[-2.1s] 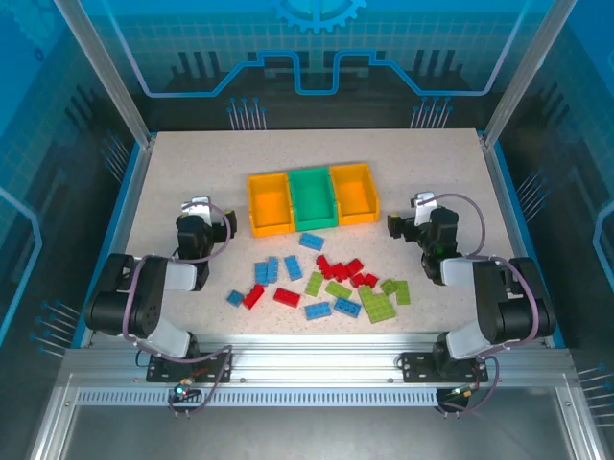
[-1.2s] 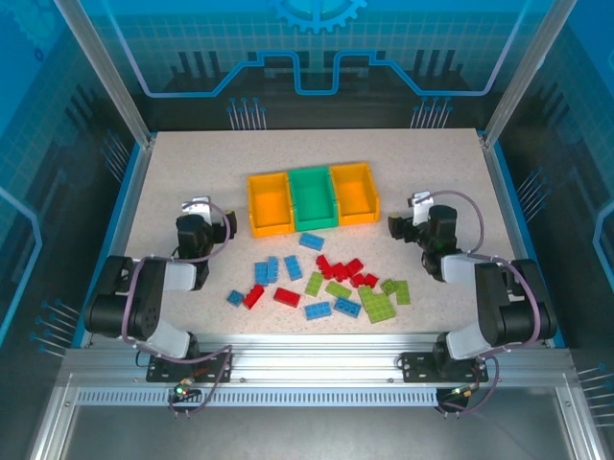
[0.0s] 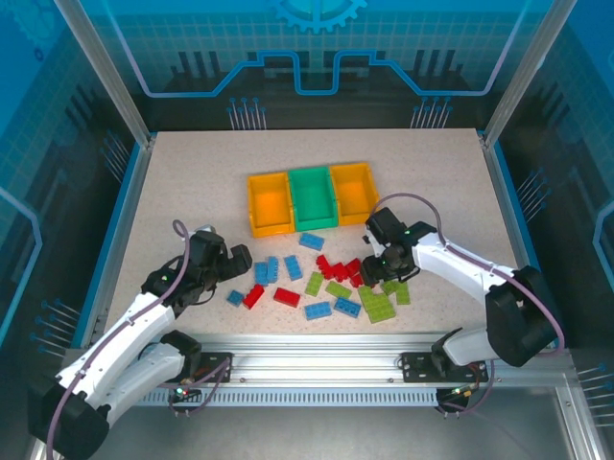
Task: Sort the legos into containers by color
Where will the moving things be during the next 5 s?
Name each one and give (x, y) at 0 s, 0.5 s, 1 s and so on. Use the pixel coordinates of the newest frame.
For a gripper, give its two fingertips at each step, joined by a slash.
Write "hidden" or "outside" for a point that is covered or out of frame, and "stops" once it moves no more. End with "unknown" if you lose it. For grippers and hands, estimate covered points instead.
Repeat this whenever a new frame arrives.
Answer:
small red lego brick: (370, 281) (370, 281) (370, 281) (372, 282) (376, 278) (365, 253) (333, 212) (312, 198) (304, 196) stops
robot's left gripper: (210, 266)/(243, 255) (209, 268)/(241, 256) (209, 270)/(241, 257) (208, 271)/(240, 258) (207, 276)/(238, 263) (207, 277)/(238, 263) (215, 282)/(247, 270) (226, 286)/(259, 278) (244, 271)/(274, 267) (263, 269)/(283, 268) (269, 269)/(284, 269)
robot's right gripper: (368, 278)/(387, 272) (358, 283)/(375, 275) (360, 283)/(376, 275) (363, 284)/(378, 276) (371, 278)/(378, 275) (362, 251)/(367, 249) (324, 195)/(329, 195) (311, 192)/(322, 193) (316, 203)/(336, 204) (348, 215)/(369, 218) (364, 223)/(386, 227)

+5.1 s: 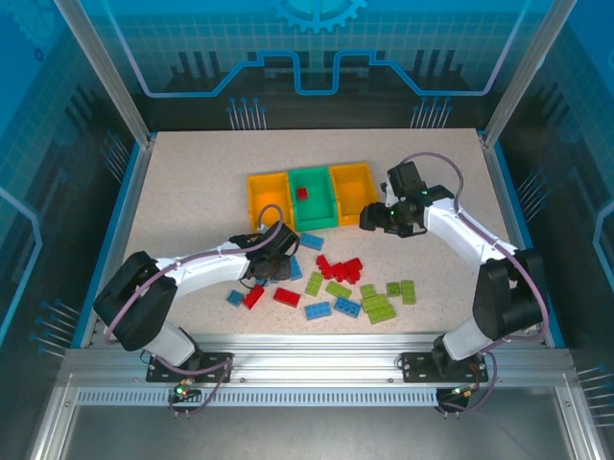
long red lego brick: (324, 266) (325, 267) (325, 268) (326, 268) (327, 257) (322, 212) (312, 203) stops
long blue lego brick: (272, 270) (271, 246) (269, 222) (269, 203) (275, 205) (275, 205) (275, 205) (275, 205) hidden hidden (277, 204)
long blue lego brick: (261, 273) (261, 273) (261, 273) (261, 273) (261, 273) (261, 273) (261, 273) (262, 274) (268, 249) (274, 217) (266, 205)
robot's left gripper: (270, 269)/(282, 269) (275, 256)/(282, 256) (259, 212)/(267, 211) (261, 199)/(271, 197) (249, 206)/(268, 202) (245, 253)/(269, 250) (251, 265)/(274, 262) (254, 271)/(272, 268) (259, 271)/(269, 270) (269, 212)/(279, 211) (261, 201)/(271, 199)
robot's right gripper: (365, 224)/(387, 228) (348, 243)/(369, 241) (320, 265)/(336, 257) (322, 272)/(334, 265) (322, 265)/(327, 262) (321, 212)/(327, 212) (309, 200)/(320, 199) (312, 201)/(332, 200) (336, 230)/(356, 227) (333, 268)/(351, 262) (337, 276)/(352, 270)

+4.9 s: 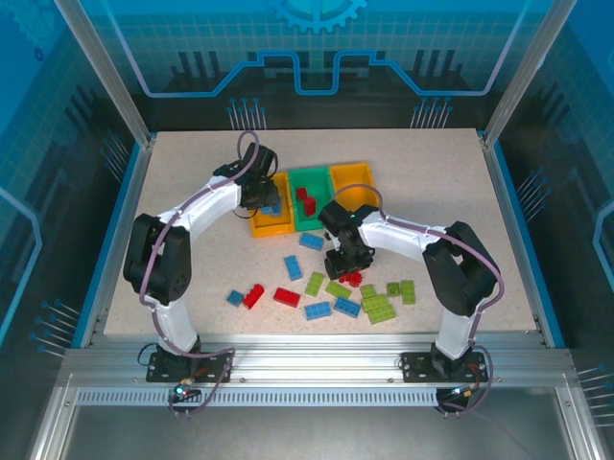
small red lego brick: (343, 273) (344, 274) hidden hidden hidden (325, 210) stops
long red lego brick: (253, 296) (253, 296) (253, 296) (253, 296) (253, 296) (253, 296) (256, 298) hidden hidden (315, 193) (315, 191)
robot's left gripper: (261, 200)/(270, 198) (257, 201)/(277, 197) (253, 223)/(282, 218) (241, 263)/(271, 259) (240, 285)/(266, 285) (244, 291)/(268, 293) (252, 294)/(264, 295) (264, 267)/(272, 267) (303, 196)/(311, 196) (302, 190)/(318, 189) (297, 183)/(326, 178)
robot's right gripper: (336, 275)/(352, 269) (340, 276)/(349, 272) (325, 235)/(335, 233) (316, 202)/(325, 200) (310, 202)/(330, 199) (314, 199)/(335, 196) (355, 204)/(378, 204) (357, 238)/(380, 236) (341, 282)/(363, 272) (338, 310)/(356, 295) (341, 317)/(354, 305)

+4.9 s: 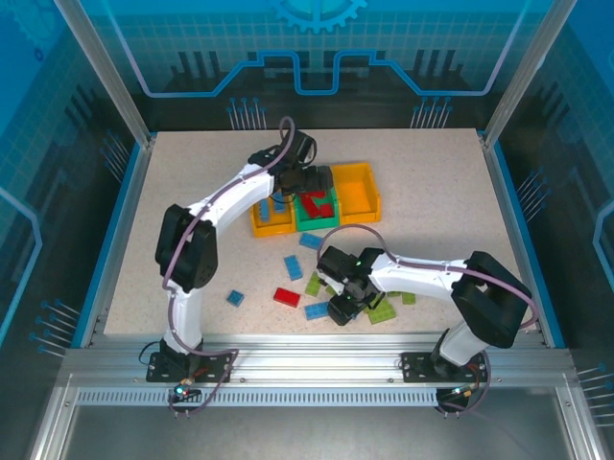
long blue lego brick: (345, 309) hidden hidden hidden hidden (276, 217) stops
small blue lego brick: (235, 298) (235, 298) (235, 298) (235, 298) (235, 298) (235, 298) hidden hidden hidden hidden (266, 206)
robot's left gripper: (299, 187)/(325, 183) (274, 191)/(306, 182) (241, 234)/(274, 226) (214, 281)/(247, 266) (213, 307)/(241, 284) (224, 310)/(249, 287) (232, 304)/(245, 292) (238, 281)/(247, 275) (254, 219)/(264, 214) (255, 201)/(274, 194) (244, 210)/(274, 196)
robot's right gripper: (340, 317)/(354, 304) (343, 309)/(351, 302) (306, 243)/(314, 240) (268, 204)/(277, 204) (262, 204)/(280, 206) (265, 200)/(286, 201) (320, 216)/(342, 216) (359, 253)/(382, 252) (355, 265)/(377, 263) (347, 271)/(369, 267) (352, 269)/(366, 265)

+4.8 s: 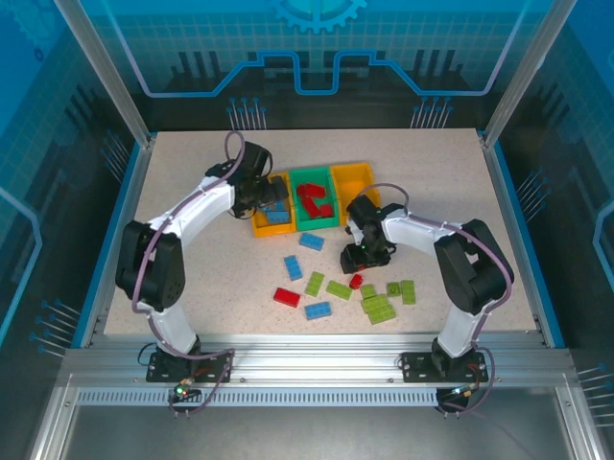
red lego brick: (357, 264) hidden hidden (307, 205) (307, 205) (307, 205) (307, 205) (307, 205) (307, 206) (307, 209) (308, 212)
long red lego brick: (287, 297) (287, 297) (287, 297) (287, 297) (287, 297) hidden hidden hidden (309, 197) stops
robot's left gripper: (249, 207)/(279, 195) (236, 226)/(267, 212) (252, 274)/(286, 269) (265, 291)/(299, 291) (273, 291)/(304, 295) (275, 296)/(300, 300) (279, 284)/(300, 287) (297, 200)/(318, 197) (302, 197)/(326, 192) (298, 188)/(328, 177) (279, 214)/(309, 203)
robot's right gripper: (349, 270)/(368, 266) (347, 261)/(359, 258) (319, 201)/(331, 202) (310, 198)/(328, 200) (312, 197)/(334, 200) (351, 191)/(373, 196) (374, 216)/(397, 222) (354, 273)/(376, 268) (349, 289)/(367, 279) (349, 287)/(365, 279) (350, 280)/(360, 275)

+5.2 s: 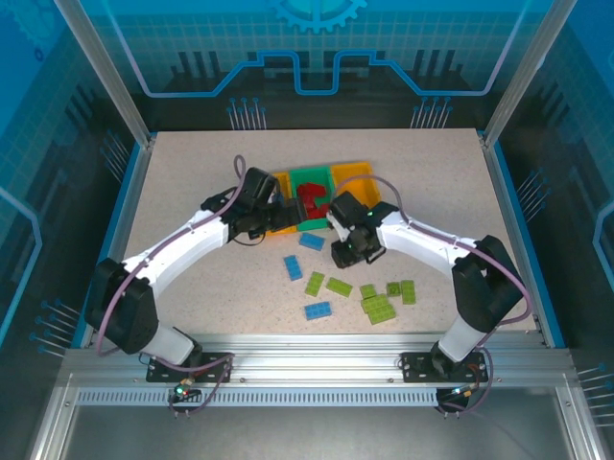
long blue lego brick: (293, 267) (293, 267) (293, 267) (296, 266) (285, 226) (275, 199) (277, 208) stops
long blue lego brick: (318, 310) (318, 310) (318, 310) (318, 310) (318, 310) (318, 310) hidden hidden hidden hidden (264, 205)
robot's left gripper: (269, 226)/(300, 215) (263, 265)/(295, 255) (275, 275)/(305, 267) (290, 270)/(305, 266) (288, 254)/(298, 251) (267, 195)/(278, 192) (265, 202)/(288, 195) (245, 207)/(277, 196) (221, 253)/(252, 238) (214, 277)/(244, 259) (223, 284)/(254, 268)
robot's right gripper: (342, 261)/(351, 256) (322, 200)/(331, 199) (311, 196)/(333, 196) (330, 212)/(353, 211) (352, 257)/(375, 254) (324, 303)/(351, 296) (304, 322)/(335, 311) (310, 318)/(331, 311) (295, 274)/(314, 269) (271, 205)/(288, 205) (261, 193)/(285, 197)

